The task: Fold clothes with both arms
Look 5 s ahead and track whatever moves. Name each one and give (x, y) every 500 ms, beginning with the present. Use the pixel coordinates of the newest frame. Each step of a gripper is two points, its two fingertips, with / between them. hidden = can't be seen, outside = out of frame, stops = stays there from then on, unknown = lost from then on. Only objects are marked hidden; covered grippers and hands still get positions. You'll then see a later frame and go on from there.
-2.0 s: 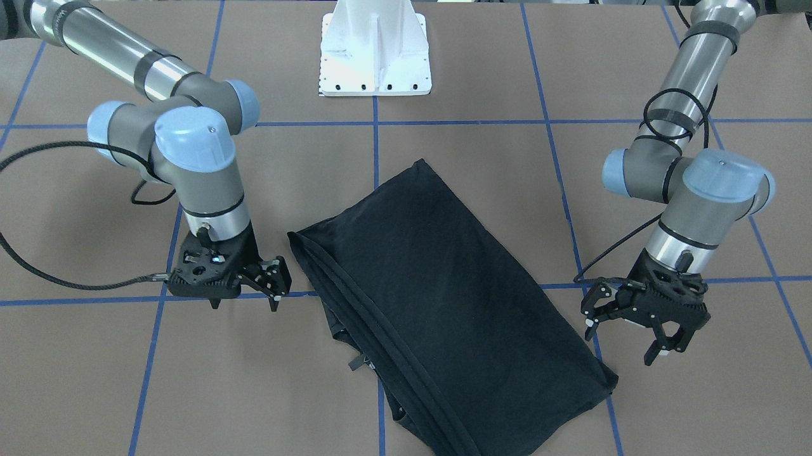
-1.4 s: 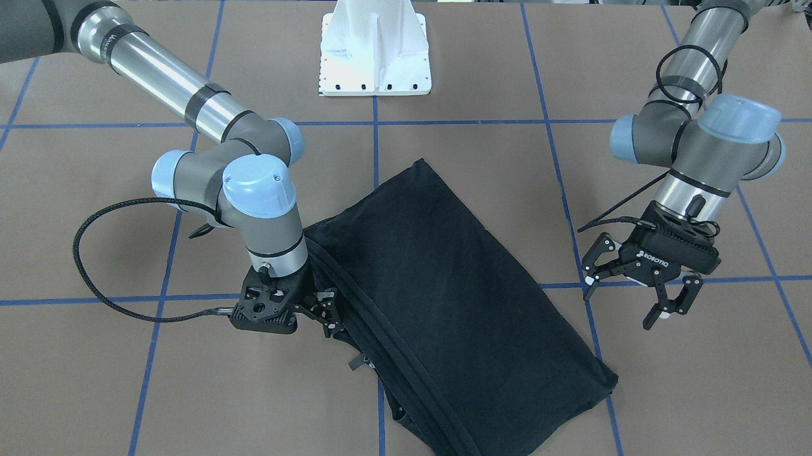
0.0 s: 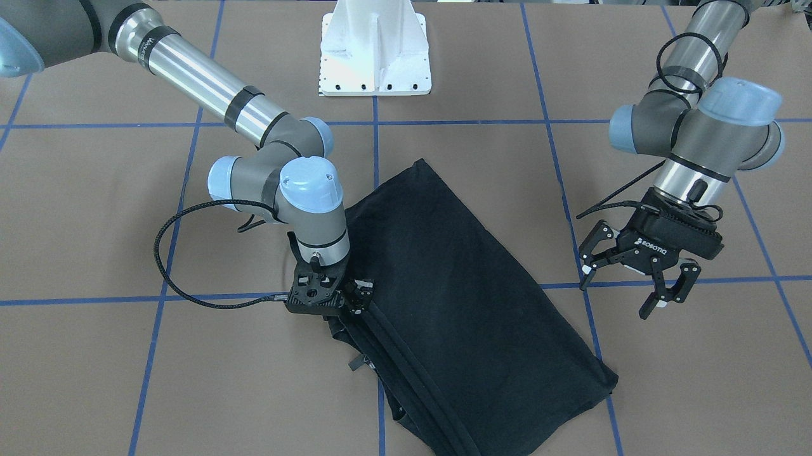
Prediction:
black garment: (447, 313) (447, 313) (440, 300) (432, 286) (420, 274) (408, 264) (403, 263) (398, 262) stops
robot's left gripper: (638, 316)/(583, 289) (639, 316)/(584, 289) (638, 316)/(583, 289) (636, 316)/(582, 290) (626, 311)/(576, 285) (624, 310)/(574, 285) (621, 310)/(571, 285) (617, 308)/(569, 285) stops
robot's right gripper: (357, 319)/(327, 317) (347, 316)/(340, 316) (335, 301)/(334, 301) (347, 233)/(345, 233) (356, 175)/(355, 175) (322, 190)/(321, 190) (311, 196)/(301, 195) (333, 185)/(289, 185) (341, 154)/(298, 157) (334, 139)/(300, 145) (319, 139)/(296, 144)

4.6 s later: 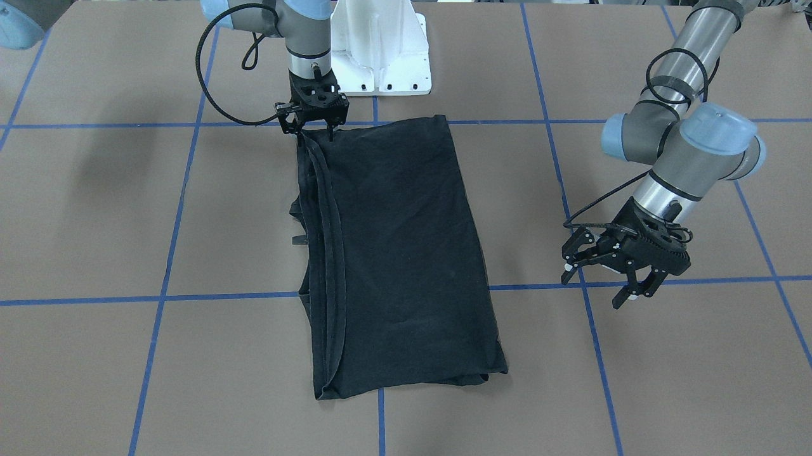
black garment: (396, 262) (396, 262) (396, 262) (394, 260) (391, 255) (387, 251) stops
robot's right gripper: (328, 139)/(300, 145) (317, 138)/(296, 143) (312, 137)/(304, 140) (308, 139)/(308, 139) (300, 138)/(300, 138) (299, 123)/(299, 123) (308, 124)/(295, 124) (324, 147)/(283, 147) (323, 167)/(281, 167) (317, 173)/(275, 173) (297, 185)/(254, 185)

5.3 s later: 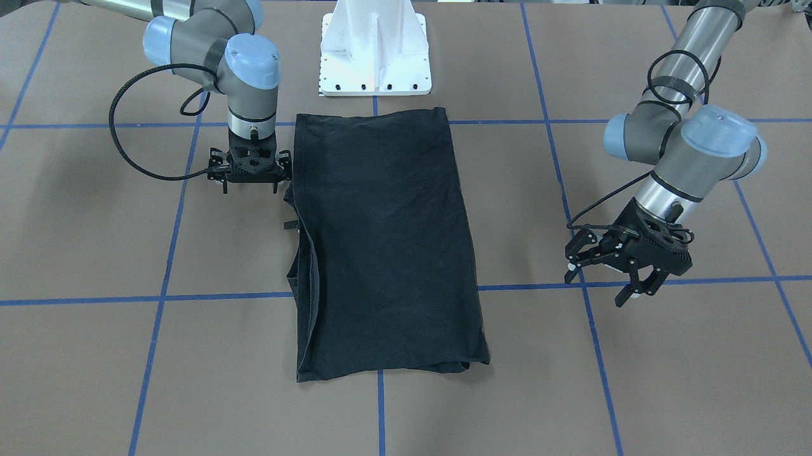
black garment: (386, 246) (386, 246) (386, 246) (386, 246) (373, 252) (358, 258) (350, 262) stops
robot's left gripper: (614, 304)/(567, 282) (613, 304)/(566, 282) (610, 303)/(564, 280) (609, 302)/(562, 280) (608, 302)/(562, 280) (607, 302)/(561, 280) (605, 301)/(559, 279) (580, 286)/(535, 265) (496, 229)/(454, 211) (453, 171)/(416, 157) (448, 141)/(413, 132)
robot's right gripper: (276, 190)/(232, 191) (279, 202)/(232, 202) (311, 240)/(263, 238) (324, 276)/(277, 273) (305, 286)/(258, 284) (271, 300)/(221, 298) (243, 295)/(193, 294) (235, 276)/(182, 277) (248, 204)/(195, 205) (264, 156)/(216, 157) (266, 140)/(218, 141)

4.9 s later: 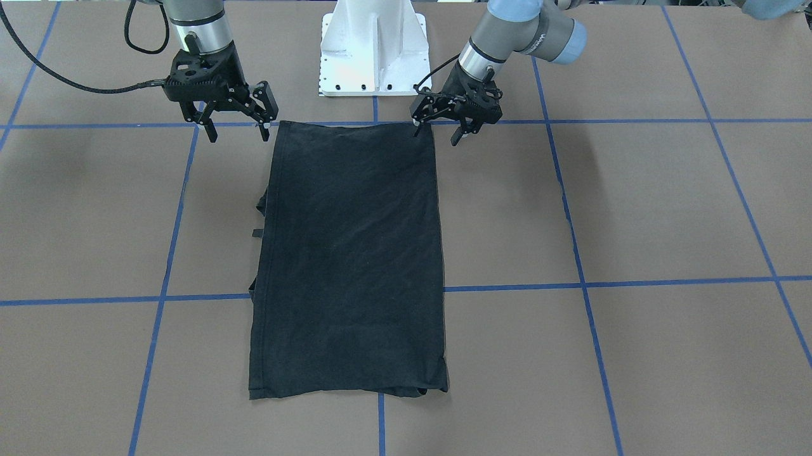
robot's left gripper: (450, 145)/(415, 136) (440, 133)/(410, 127) (431, 133)/(414, 130) (432, 135)/(415, 132) (431, 135)/(413, 131) (430, 134)/(413, 131) (424, 134)/(422, 134) (421, 132)/(421, 132) stops
robot's right gripper: (265, 140)/(218, 141) (265, 140)/(217, 141) (266, 140)/(218, 141) (267, 140)/(219, 141) (268, 139)/(220, 141) (269, 139)/(221, 140) (270, 138)/(222, 140) (271, 139)/(223, 140) (284, 138)/(241, 136) (306, 140)/(269, 136) (311, 145)/(278, 140)

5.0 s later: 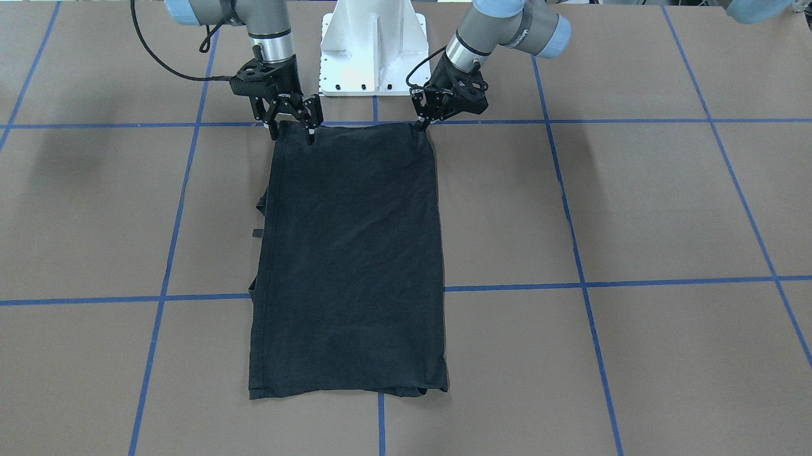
black garment: (350, 262) (351, 263) (351, 263) (351, 263) (351, 263) (353, 238) (354, 207) (355, 176) (354, 195) (353, 214) (352, 226)
robot's left gripper: (419, 130)/(419, 130) (419, 129)/(419, 129) (418, 129)/(418, 129) (418, 129)/(418, 129) (418, 128)/(418, 128) (417, 111)/(417, 111) (420, 68)/(420, 68) (427, 63)/(427, 63) (441, 121)/(441, 121) (440, 165)/(440, 165) (436, 206)/(436, 206)
robot's right gripper: (311, 145)/(278, 140) (310, 147)/(280, 142) (313, 151)/(287, 146) (312, 152)/(302, 150) (307, 153)/(306, 153) (308, 153)/(307, 153) (309, 99)/(308, 98) (314, 69)/(313, 69) (312, 111)/(311, 111) (306, 145)/(305, 145) (296, 179)/(295, 179)

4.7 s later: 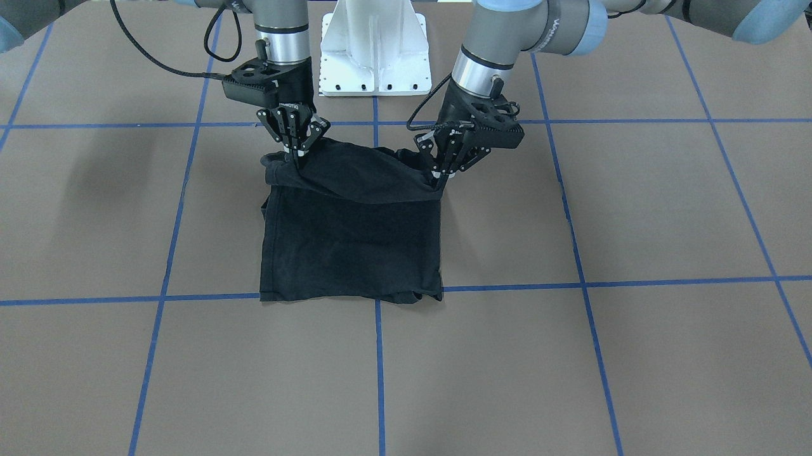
black garment: (353, 223) (352, 229) (351, 235) (351, 239) (351, 244) (350, 247) (348, 249) stops
robot's left gripper: (437, 186)/(436, 186) (432, 223)/(432, 223) (424, 253)/(424, 253) (432, 272)/(432, 272) (433, 274)/(432, 274) (434, 275)/(434, 275) (435, 277)/(434, 277) (474, 267)/(436, 263) (527, 257)/(477, 243) (540, 258)/(490, 244) (542, 258)/(492, 244)
robot's right gripper: (300, 164)/(300, 164) (293, 193)/(292, 192) (303, 223)/(302, 223) (301, 248)/(300, 248) (296, 255)/(295, 254) (292, 258)/(291, 257) (287, 262)/(285, 261) (298, 260)/(265, 253) (337, 232)/(290, 226) (362, 213)/(336, 210) (356, 243)/(356, 243)

